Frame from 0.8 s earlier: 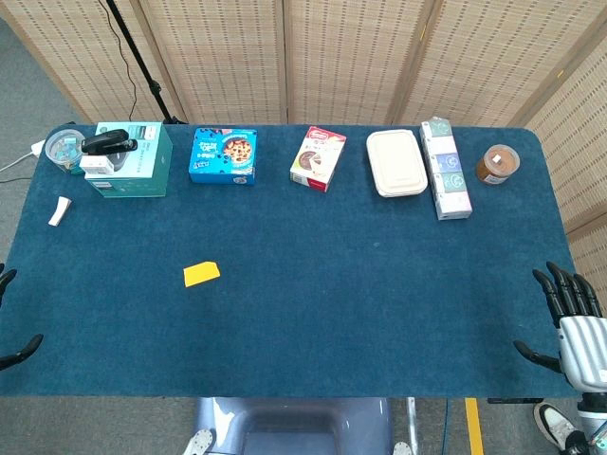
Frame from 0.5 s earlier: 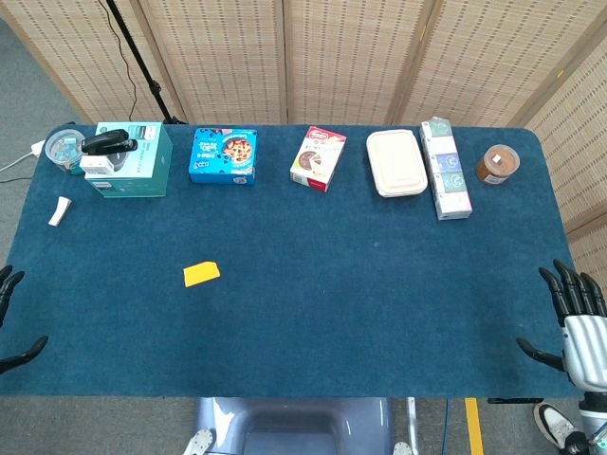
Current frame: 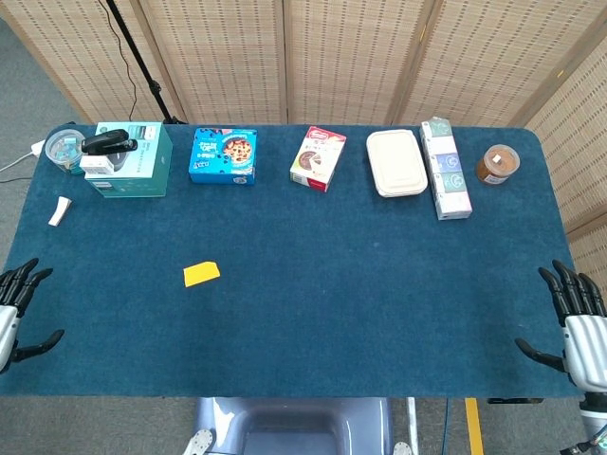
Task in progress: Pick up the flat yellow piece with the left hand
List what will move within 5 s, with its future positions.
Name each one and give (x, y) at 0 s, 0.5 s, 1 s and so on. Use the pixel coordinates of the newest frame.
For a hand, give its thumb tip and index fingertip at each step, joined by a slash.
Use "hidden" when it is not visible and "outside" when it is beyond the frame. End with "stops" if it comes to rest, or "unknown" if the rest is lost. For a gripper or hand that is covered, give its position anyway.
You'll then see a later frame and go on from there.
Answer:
left hand: (63, 331)/(51, 270) (128, 294)/(137, 260) (171, 284)/(178, 255) (184, 279)/(194, 253) (204, 278)/(205, 255) (217, 279)/(214, 257) (221, 279)/(218, 258) (219, 281)/(213, 261) stops
right hand: (516, 339)/(540, 268) (513, 338)/(535, 267) (517, 337)/(541, 264) (511, 337)/(530, 266) stops

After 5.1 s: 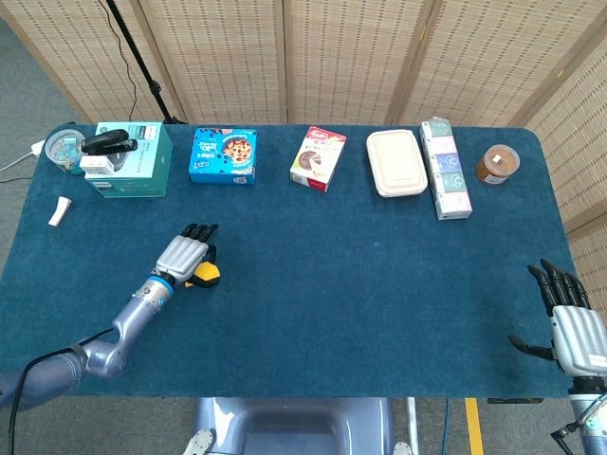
flat yellow piece: (201, 274) (201, 274) (201, 274) (201, 274) (201, 274) (201, 274) (200, 274) (190, 276) (169, 279) (137, 279) (110, 278)
left hand: (218, 280)/(211, 263) (215, 277)/(211, 263) (211, 271)/(211, 263) (209, 267)/(211, 263) (209, 266)/(212, 264) (207, 264)/(210, 263) (203, 265)/(206, 263) (185, 270)/(187, 267) (156, 275)/(158, 273) (129, 273)/(132, 271) (100, 275)/(101, 271)

